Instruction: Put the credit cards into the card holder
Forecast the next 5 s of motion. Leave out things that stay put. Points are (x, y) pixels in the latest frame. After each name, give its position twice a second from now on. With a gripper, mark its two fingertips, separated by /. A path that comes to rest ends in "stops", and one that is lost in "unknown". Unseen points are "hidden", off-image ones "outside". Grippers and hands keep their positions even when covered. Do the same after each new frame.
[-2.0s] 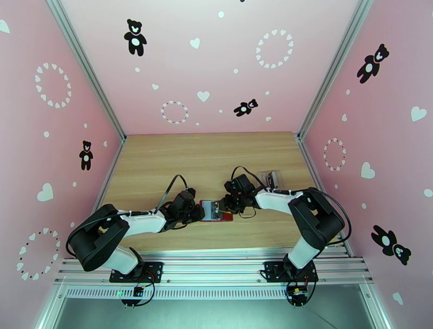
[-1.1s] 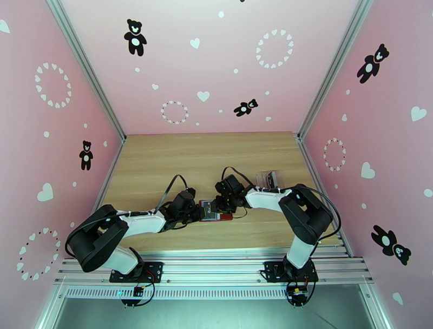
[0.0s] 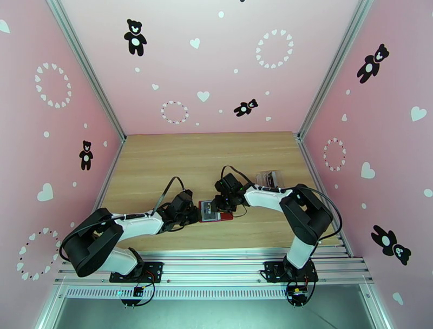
black credit card: (210, 211) (210, 211) (210, 211) (210, 211) (210, 211) (210, 211) (210, 211) (210, 209) (211, 208) (214, 206) (220, 207)
left gripper: (200, 210)/(200, 218) (201, 210)/(201, 218) (201, 210)/(201, 218) (201, 210)/(201, 218) (201, 210)/(201, 218) (202, 209)/(202, 217) (205, 209)/(205, 216) (208, 208)/(208, 216) (212, 205)/(212, 213) (217, 203)/(217, 211) (223, 201)/(223, 209)
right gripper: (211, 203)/(211, 211) (212, 203)/(212, 211) (213, 203)/(213, 211) (214, 203)/(214, 211) (215, 202)/(215, 211) (215, 202)/(215, 211) (215, 202)/(215, 211) (215, 202)/(215, 211) (216, 200)/(216, 208) (222, 199)/(222, 206) (232, 197)/(232, 205)

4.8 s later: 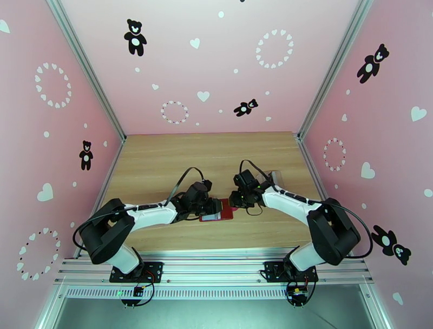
left gripper: (221, 202)/(221, 211) (224, 200)/(224, 208) (215, 201)/(215, 210) (207, 203)/(207, 212) stops
right gripper: (229, 198)/(230, 206) (234, 196)/(235, 204) (253, 189)/(256, 193) (269, 183)/(275, 183) (269, 183)/(275, 183) (269, 184)/(275, 183) (270, 182)/(276, 181) stops

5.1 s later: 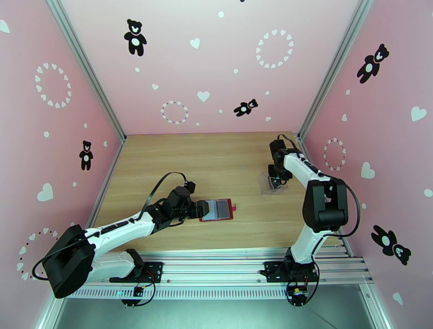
black credit card: (274, 181) (279, 181) (272, 177) (252, 188) (232, 198) (220, 205) (219, 207) stops
right gripper: (272, 181)/(277, 180) (276, 179)/(280, 179) (269, 177)/(273, 178) (251, 185)/(254, 188) (232, 193)/(234, 198) (221, 198)/(222, 205) (221, 200)/(221, 207) stops

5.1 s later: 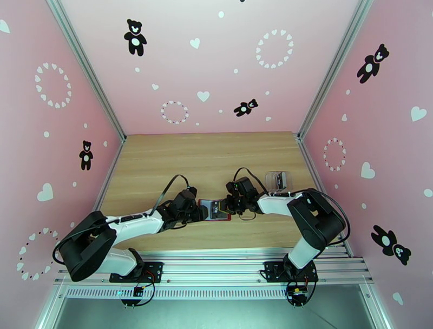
right gripper: (220, 203)/(220, 210) (219, 203)/(219, 210) (216, 202)/(216, 209) (211, 202)/(211, 209) (210, 202)/(210, 209) (210, 202)/(210, 208) (210, 200)/(210, 206) (210, 201)/(210, 208) (208, 202)/(209, 210) (210, 200)/(212, 208) (211, 201)/(213, 210)

